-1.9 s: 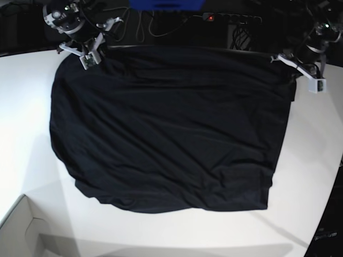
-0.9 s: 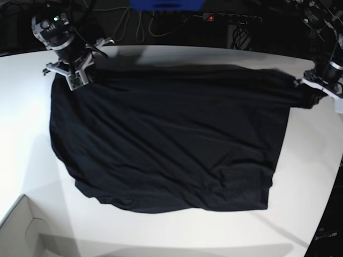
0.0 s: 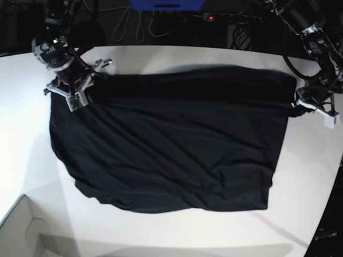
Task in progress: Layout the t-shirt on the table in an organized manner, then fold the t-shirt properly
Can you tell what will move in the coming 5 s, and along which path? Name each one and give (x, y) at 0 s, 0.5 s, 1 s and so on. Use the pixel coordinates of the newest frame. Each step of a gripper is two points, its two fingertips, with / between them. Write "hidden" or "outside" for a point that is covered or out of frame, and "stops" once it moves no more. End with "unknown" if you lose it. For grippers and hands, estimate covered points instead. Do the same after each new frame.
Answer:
robot's left gripper: (295, 113)/(294, 113) (302, 113)/(289, 119) (299, 90)/(284, 95) (295, 88)/(281, 94) (285, 98)/(272, 104) (285, 102)/(271, 108) (277, 107)/(275, 108) (282, 111)/(281, 111) (283, 111)/(281, 111) (291, 119)/(290, 120) (301, 103)/(299, 103)
robot's right gripper: (93, 99)/(92, 100) (93, 95)/(78, 101) (74, 90)/(58, 95) (75, 86)/(59, 91) (76, 82)/(59, 86) (76, 79)/(59, 84) (77, 75)/(60, 80) (89, 76)/(72, 81) (85, 76)/(78, 78) (67, 79)/(67, 80) (68, 69)/(68, 69)

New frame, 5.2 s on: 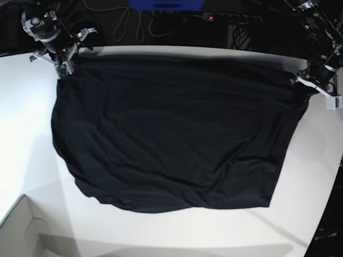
black long-sleeved t-shirt: (174, 130) (174, 130) (174, 129) (175, 129) (171, 135) (167, 141) stops
robot's left gripper: (299, 100)/(297, 100) (294, 85)/(293, 85) (298, 86)/(296, 87) (303, 95)/(301, 95) (305, 122)/(304, 122) (292, 137)/(291, 137) (287, 136)/(285, 136) (288, 133)/(279, 137) (310, 127)/(299, 129) (286, 103)/(272, 107) (288, 123)/(273, 128)
robot's right gripper: (76, 62)/(75, 62) (75, 60)/(74, 60) (73, 61)/(72, 61) (66, 78)/(66, 78) (65, 102)/(64, 102) (67, 108)/(66, 108) (71, 106)/(71, 107) (67, 108)/(66, 108) (70, 94)/(55, 97) (60, 89)/(41, 91) (65, 78)/(46, 80)

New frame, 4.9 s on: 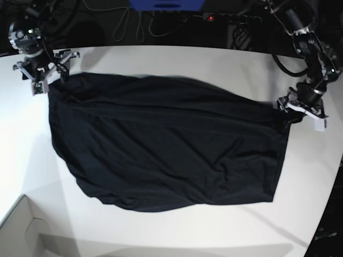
black long-sleeved t-shirt: (165, 140) (165, 140) (165, 140) (166, 139) (168, 127) (173, 122) (178, 117) (180, 113) (181, 110) stops
robot's left gripper: (291, 123)/(276, 127) (283, 123)/(270, 129) (275, 124)/(274, 124) (283, 121)/(282, 122) (288, 109)/(287, 109) (303, 96)/(302, 96) (302, 83)/(301, 83) (303, 70)/(302, 70) (307, 70)/(300, 72) (332, 89)/(322, 93) (320, 146)/(309, 150)
robot's right gripper: (65, 78)/(47, 81) (66, 76)/(47, 79) (70, 87)/(52, 89) (74, 85)/(57, 86) (64, 67)/(62, 67) (73, 59)/(71, 60) (69, 60)/(67, 61) (68, 61)/(65, 62) (69, 63)/(58, 66) (67, 69)/(55, 73) (48, 95)/(30, 97)

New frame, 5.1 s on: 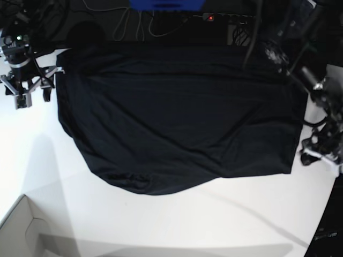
black long-sleeved t-shirt: (181, 110) (181, 110) (181, 110) (182, 110) (182, 110) (182, 110) (183, 110) (186, 109) (188, 105) (188, 98) (187, 93)
robot's left gripper: (312, 159)/(301, 162) (300, 168)/(289, 174) (293, 169)/(281, 172) (294, 164)/(290, 166) (292, 166)/(291, 166) (292, 165)/(291, 166) (296, 173)/(296, 173) (305, 172)/(304, 173) (308, 163)/(307, 164) (318, 133)/(318, 134) (319, 121)/(319, 122)
robot's right gripper: (48, 98)/(29, 100) (50, 98)/(32, 100) (52, 98)/(34, 99) (48, 107)/(30, 109) (91, 144)/(74, 149) (99, 156)/(84, 159) (90, 159)/(90, 159) (81, 157)/(80, 157) (73, 148)/(72, 148) (72, 121)/(71, 121) (76, 98)/(75, 98)

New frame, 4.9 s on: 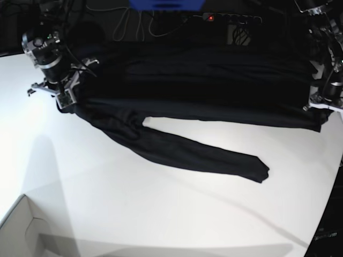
black long-sleeved t-shirt: (188, 93) (186, 92) (186, 91) (186, 90) (186, 94) (186, 104) (185, 109) (185, 109) (185, 108) (184, 107) (182, 106)
robot's left gripper: (318, 124)/(318, 125) (322, 112)/(322, 112) (333, 111)/(333, 111) (316, 101)/(315, 101) (295, 106)/(295, 106) (296, 117)/(296, 117) (292, 114)/(292, 114) (298, 103)/(298, 104) (296, 117)/(294, 119) (305, 111)/(297, 116) (319, 81)/(302, 92)
robot's right gripper: (76, 101)/(75, 101) (76, 92)/(75, 93) (76, 90)/(75, 90) (83, 84)/(82, 85) (100, 86)/(99, 86) (85, 104)/(84, 104) (78, 105)/(78, 105) (79, 105)/(78, 105) (78, 105)/(78, 105) (76, 103)/(74, 104) (78, 100)/(64, 105)

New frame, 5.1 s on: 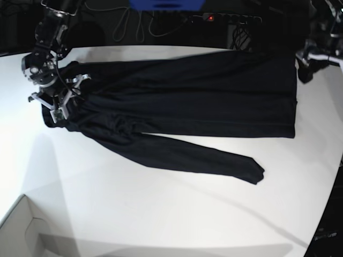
black long-sleeved t-shirt: (182, 105) (182, 105) (182, 105) (182, 106) (181, 107) (180, 109) (179, 112) stops
robot's left gripper: (320, 68)/(303, 80) (297, 50)/(278, 58) (292, 53)/(281, 58) (293, 65)/(292, 65) (302, 82)/(302, 82) (306, 104)/(306, 105) (308, 104)/(308, 104) (303, 103)/(299, 106) (312, 101)/(303, 108) (324, 114)/(315, 121) (325, 114)/(315, 122)
robot's right gripper: (78, 101)/(64, 105) (82, 101)/(69, 105) (82, 101)/(69, 105) (82, 101)/(69, 106) (82, 101)/(69, 106) (82, 101)/(68, 105) (82, 101)/(69, 106) (82, 102)/(69, 106) (77, 113)/(59, 118) (74, 118)/(56, 123) (125, 150)/(109, 158)

